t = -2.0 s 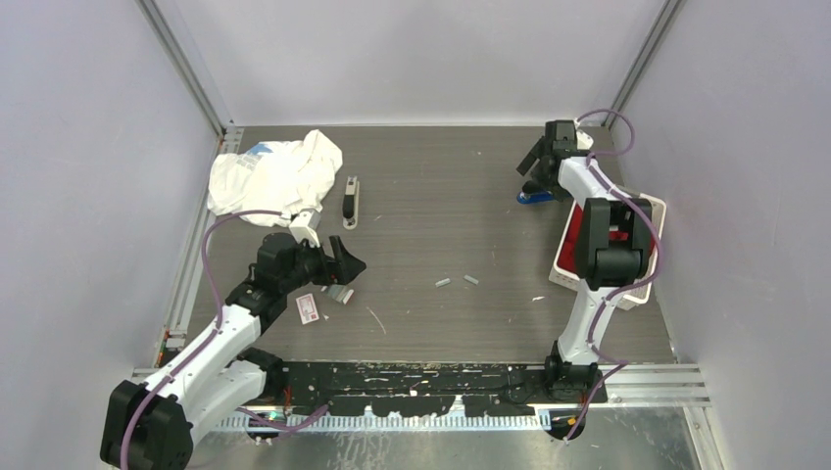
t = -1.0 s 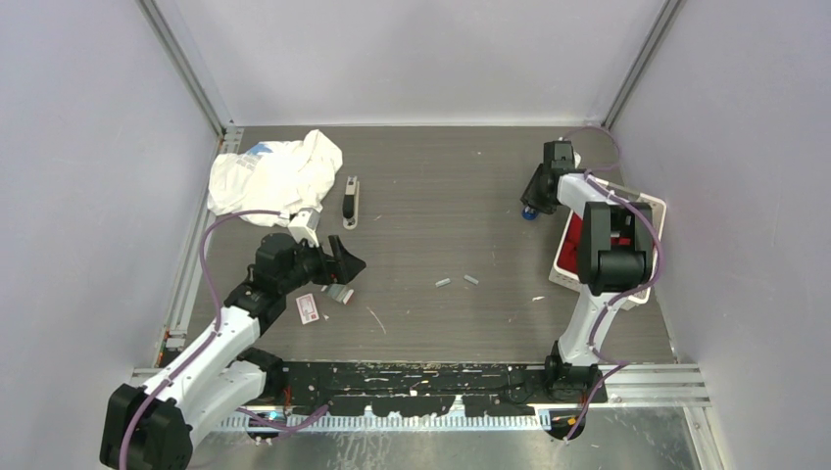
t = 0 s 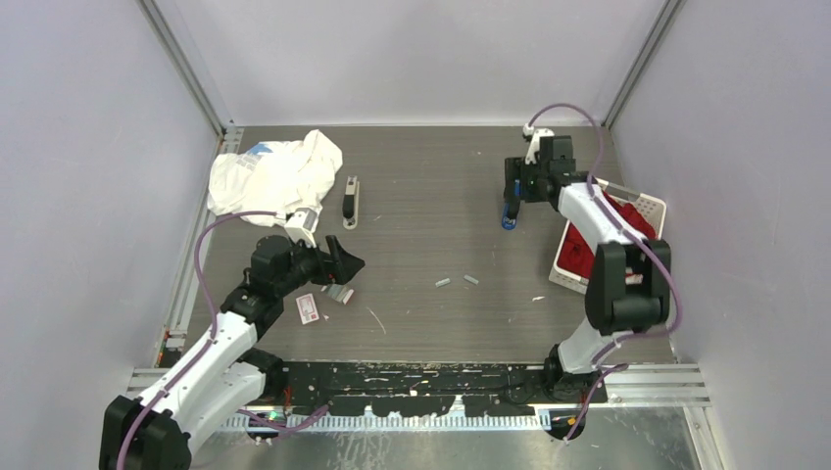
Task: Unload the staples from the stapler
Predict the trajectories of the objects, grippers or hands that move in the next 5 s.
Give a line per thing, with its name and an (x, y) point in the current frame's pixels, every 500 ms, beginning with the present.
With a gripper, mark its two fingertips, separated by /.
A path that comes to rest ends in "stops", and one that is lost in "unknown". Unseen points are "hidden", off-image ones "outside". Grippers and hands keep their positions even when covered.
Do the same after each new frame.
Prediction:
blue stapler: (512, 205) (511, 205) (511, 205) (511, 205) (497, 198) (455, 207) (436, 208) (430, 209) (427, 208) (416, 211) (417, 222)
robot's left gripper: (338, 258)/(362, 260) (337, 259)/(361, 261) (337, 260)/(361, 261) (337, 260)/(361, 262) (354, 260)/(373, 265) (376, 250)/(386, 262) (396, 237)/(411, 244) (419, 217)/(430, 220) (431, 210)/(433, 210) (413, 217)/(416, 221) (400, 229)/(404, 236)
robot's right gripper: (506, 195)/(535, 193) (501, 178)/(535, 170) (502, 210)/(527, 209) (510, 209)/(520, 209) (499, 207)/(509, 205) (464, 217)/(469, 217) (448, 218)/(450, 218) (442, 218)/(444, 218) (440, 220)/(441, 218) (438, 225)/(439, 220) (449, 236)/(452, 228)

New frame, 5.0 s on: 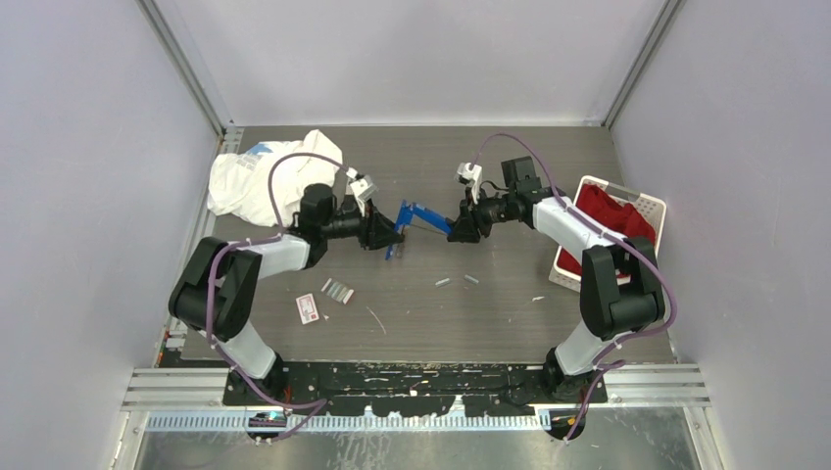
blue stapler: (417, 223) (423, 230) (426, 236) (418, 234) (410, 232) (422, 217) (448, 195) (459, 174) (448, 174) (418, 178) (415, 178)
robot's left gripper: (400, 230)/(404, 237) (397, 244)/(401, 254) (402, 237)/(407, 247) (415, 239)/(423, 247) (405, 245)/(426, 265) (375, 251)/(399, 270) (346, 276)/(372, 292) (338, 280)/(368, 296) (343, 288)/(373, 304) (339, 285)/(371, 300) (344, 290)/(372, 298)
robot's right gripper: (450, 236)/(454, 228) (465, 251)/(468, 241) (457, 247)/(461, 236) (429, 259)/(429, 251) (422, 255)/(422, 249) (431, 239)/(433, 234) (457, 219)/(462, 215) (468, 191)/(476, 187) (457, 189)/(466, 184) (422, 185)/(430, 179) (419, 192)/(441, 174)

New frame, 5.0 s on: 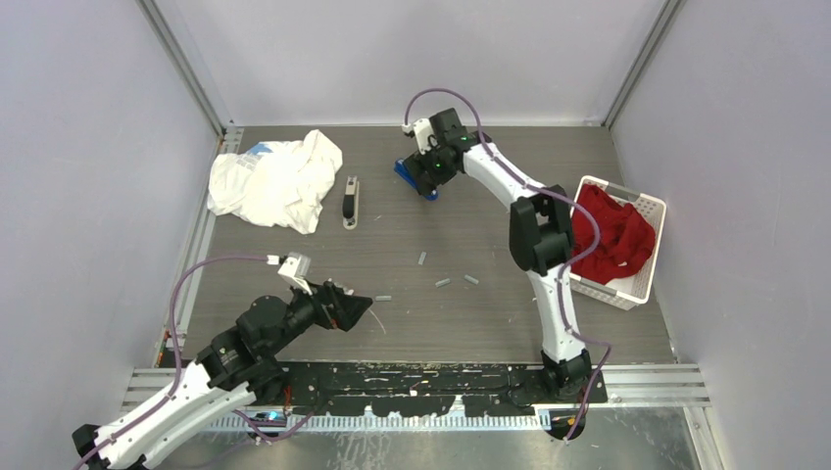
robot's left gripper: (344, 290)/(371, 298) (331, 297)/(357, 292) (325, 296)/(352, 288) (328, 295)/(353, 290) (332, 297)/(356, 295) (331, 297)/(354, 296) (332, 298)/(356, 297) (324, 302)/(354, 300) (307, 301)/(344, 296) (313, 288)/(350, 281) (317, 294)/(351, 285)
robot's right gripper: (419, 192)/(442, 173) (435, 222)/(454, 193) (459, 243)/(473, 217) (460, 241)/(472, 212) (460, 243)/(471, 213) (461, 243)/(471, 213) (460, 245)/(470, 216) (461, 246)/(470, 217) stops

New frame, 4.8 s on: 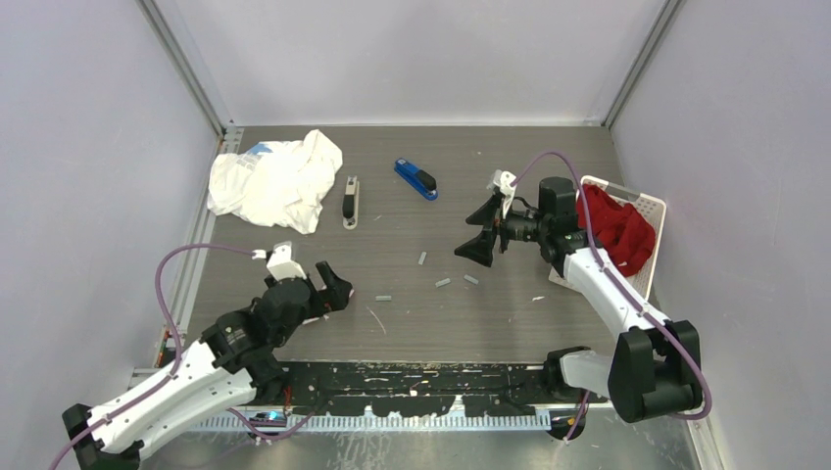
robot's left gripper: (315, 291)/(350, 283) (317, 295)/(350, 287) (322, 294)/(353, 285) (322, 296)/(355, 285) (318, 285)/(353, 292) (327, 274)/(337, 273) (333, 298)/(334, 298) (328, 306)/(329, 306) (336, 302)/(337, 302) (354, 288)/(356, 288) (327, 282)/(351, 279)

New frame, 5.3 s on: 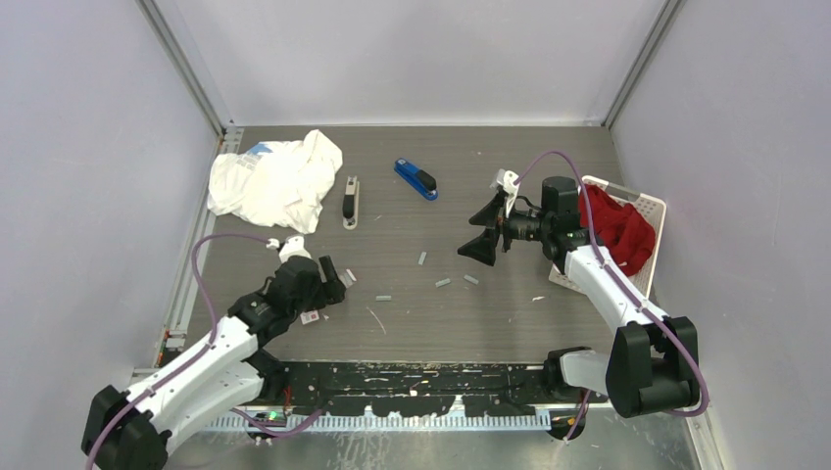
small tray of staples: (340, 282) (340, 282) (340, 282) (345, 283) (348, 282) (349, 282) (349, 282) (349, 282) (357, 279) (376, 273) (395, 266)
robot's left gripper: (315, 293)/(342, 285) (319, 292)/(341, 283) (322, 290)/(340, 281) (331, 284)/(346, 277) (333, 284)/(349, 277) (330, 280)/(348, 273) (320, 284)/(332, 280) (319, 293)/(328, 290) (328, 287)/(336, 285) (354, 278)/(361, 276) (383, 273)/(389, 271)
robot's right gripper: (459, 249)/(469, 221) (459, 249)/(469, 221) (459, 249)/(469, 221) (459, 249)/(468, 221) (458, 249)/(468, 222) (458, 250)/(468, 222) (457, 249)/(466, 221) (455, 251)/(464, 223) (453, 253)/(461, 225) (447, 254)/(456, 228) (427, 262)/(441, 239)

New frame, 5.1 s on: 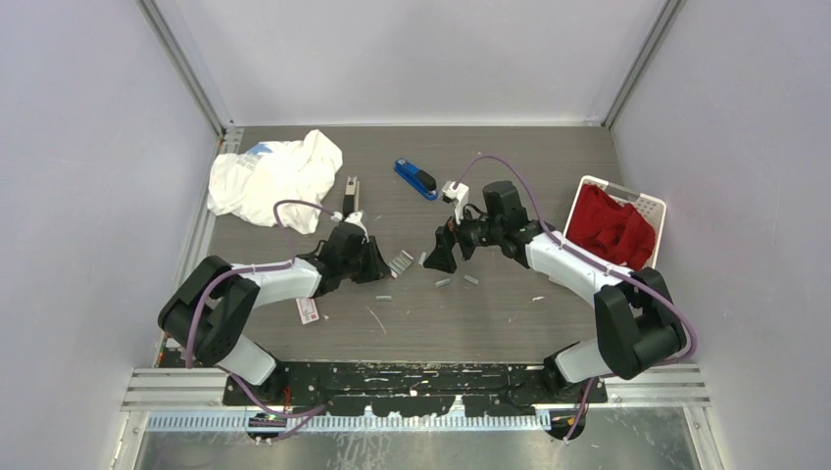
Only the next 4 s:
robot's left gripper: (384, 273)/(390, 271) (364, 283)/(373, 282) (350, 277)/(376, 279) (348, 284)/(373, 285) (346, 286)/(371, 286) (351, 288)/(374, 287) stops
robot's right gripper: (425, 263)/(440, 240) (417, 254)/(435, 231) (406, 248)/(421, 224) (406, 253)/(424, 232) (395, 254)/(411, 235) (401, 258)/(415, 244) (401, 261)/(413, 248) (408, 252)/(417, 244) (403, 261)/(411, 254)

